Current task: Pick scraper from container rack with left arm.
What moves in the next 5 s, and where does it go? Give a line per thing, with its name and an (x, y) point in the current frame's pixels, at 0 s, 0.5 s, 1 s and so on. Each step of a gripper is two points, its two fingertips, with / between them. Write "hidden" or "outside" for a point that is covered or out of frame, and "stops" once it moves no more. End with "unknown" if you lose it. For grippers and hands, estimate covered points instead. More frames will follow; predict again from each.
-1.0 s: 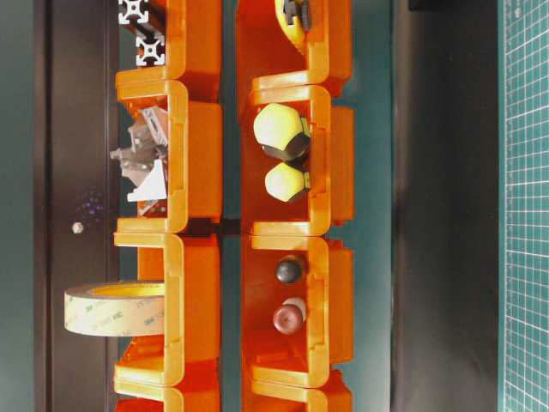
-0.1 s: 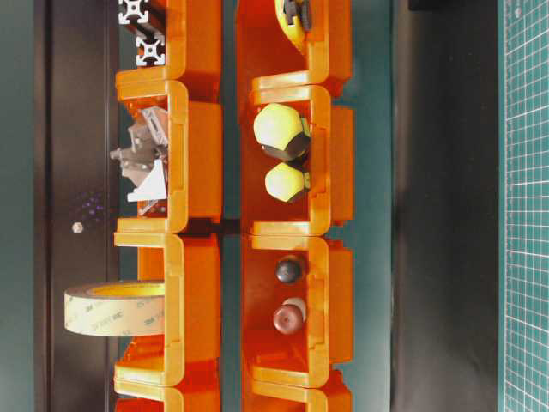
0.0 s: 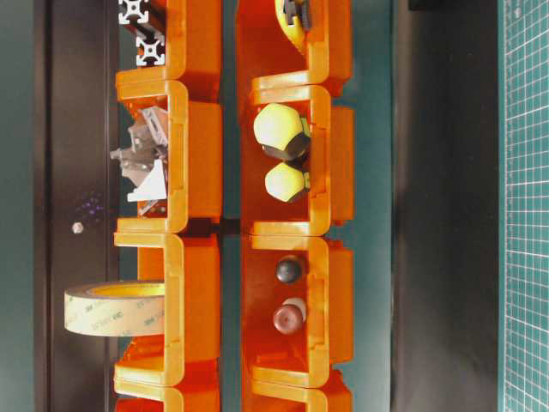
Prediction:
scraper with wooden handle: hidden hidden hidden hidden hidden hidden hidden hidden (133, 349) (244, 253) (374, 176)
black two-finger gripper: outside outside outside outside outside outside outside outside outside (184, 263)/(233, 292) (302, 188)/(351, 210)

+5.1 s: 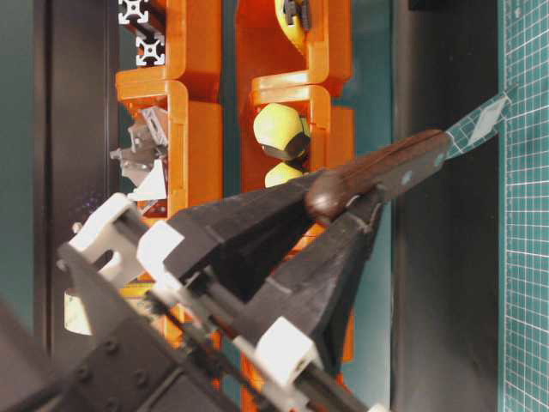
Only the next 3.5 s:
scraper with wooden handle: (400, 162) (405, 164) (449, 167) (480, 165) (507, 160) (534, 155) (540, 154) (540, 154)
black two-finger gripper: (331, 170)/(380, 190) (337, 169)/(385, 188) (330, 154)/(428, 191) outside outside outside outside outside

